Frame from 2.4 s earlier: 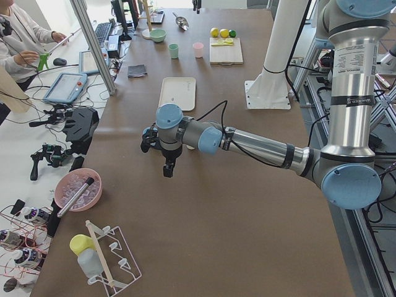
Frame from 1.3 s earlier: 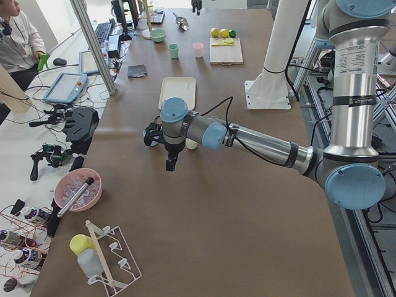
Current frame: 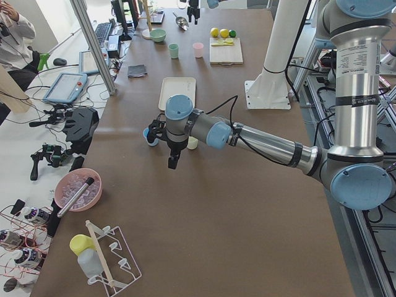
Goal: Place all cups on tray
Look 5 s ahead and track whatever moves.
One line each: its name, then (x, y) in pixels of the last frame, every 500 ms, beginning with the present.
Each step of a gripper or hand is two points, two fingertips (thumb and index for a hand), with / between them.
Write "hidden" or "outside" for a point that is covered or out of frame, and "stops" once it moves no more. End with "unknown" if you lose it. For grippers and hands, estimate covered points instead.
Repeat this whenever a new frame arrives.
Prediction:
pink cup: (198, 50) (198, 50) (198, 50) (198, 50) (196, 54) (189, 65) (184, 75) (184, 79) (184, 79) (184, 79) hidden
pale yellow cup: (192, 140) (192, 140) (192, 140) (192, 140) (192, 140) (192, 140) (192, 140) (192, 140) (192, 140) (192, 140) (186, 121)
hand (as seen in image) on the right: (4, 11)/(2, 4) (3, 12)/(1, 5) (2, 13)/(1, 7) (17, 30)/(19, 26) (31, 42)/(36, 40) (43, 43)/(47, 42) (53, 45)/(57, 43) outside outside outside outside
robot's left gripper: (174, 167)/(180, 149) (174, 167)/(180, 149) (173, 168)/(180, 150) (173, 170)/(179, 152) (168, 173)/(175, 156) (173, 160)/(175, 144) (179, 148)/(180, 132) (187, 145)/(187, 131) (190, 148)/(190, 136) (191, 143)/(191, 141) (184, 119)/(184, 119)
robot's right gripper: (196, 28)/(190, 25) (196, 38)/(191, 35) (198, 46)/(194, 42) (198, 48)/(196, 46) (194, 49)/(194, 49) (185, 59)/(185, 59) (183, 72)/(183, 72) (184, 75)/(183, 73) (182, 71)/(180, 66) (179, 65)/(178, 60) (173, 52)/(173, 47)

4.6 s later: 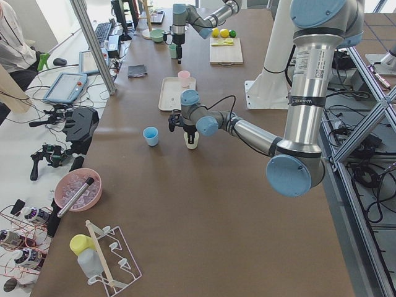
green cup: (173, 51) hidden hidden hidden (173, 51) (172, 51) (173, 58) (173, 69) (174, 75) hidden hidden
pale yellow cup: (192, 140) (184, 115) (179, 98) stops
blue cup: (151, 136) (151, 136) (151, 136) (151, 136) (151, 136) (151, 136) (151, 136) (151, 136) (152, 131) (156, 118) (160, 105)
robot's left gripper: (190, 138)/(190, 138) (182, 113)/(182, 112) (179, 101)/(179, 101) (181, 102)/(181, 102) (174, 103)/(174, 93) (153, 127)/(157, 113) (147, 142)/(151, 129) (147, 146)/(151, 133) (152, 144)/(155, 136) (150, 132)/(150, 132) (158, 109)/(158, 108)
robot's right gripper: (178, 62)/(177, 58) (172, 48)/(172, 43) (173, 43)/(172, 38) (175, 47)/(174, 42) (174, 48)/(174, 46) (172, 48)/(172, 48) (168, 53)/(168, 53) (173, 67)/(173, 67) (175, 73)/(175, 72) (171, 67)/(171, 62) (173, 56)/(172, 51)

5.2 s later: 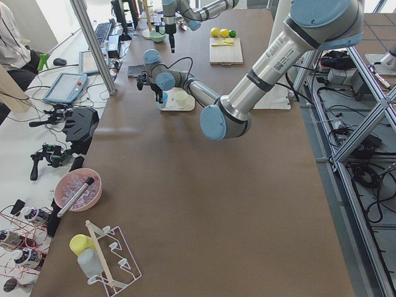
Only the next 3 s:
robot's left gripper: (161, 104)/(161, 103) (163, 104)/(163, 98) (153, 121)/(155, 109) (144, 156)/(151, 141) (145, 182)/(154, 166) (150, 188)/(158, 172) (155, 191)/(163, 174)
robot's right gripper: (174, 54)/(173, 49) (174, 53)/(173, 48) (173, 47)/(171, 42) (172, 34)/(170, 28) (175, 26)/(173, 20) (179, 27)/(177, 22) (180, 27)/(178, 21)

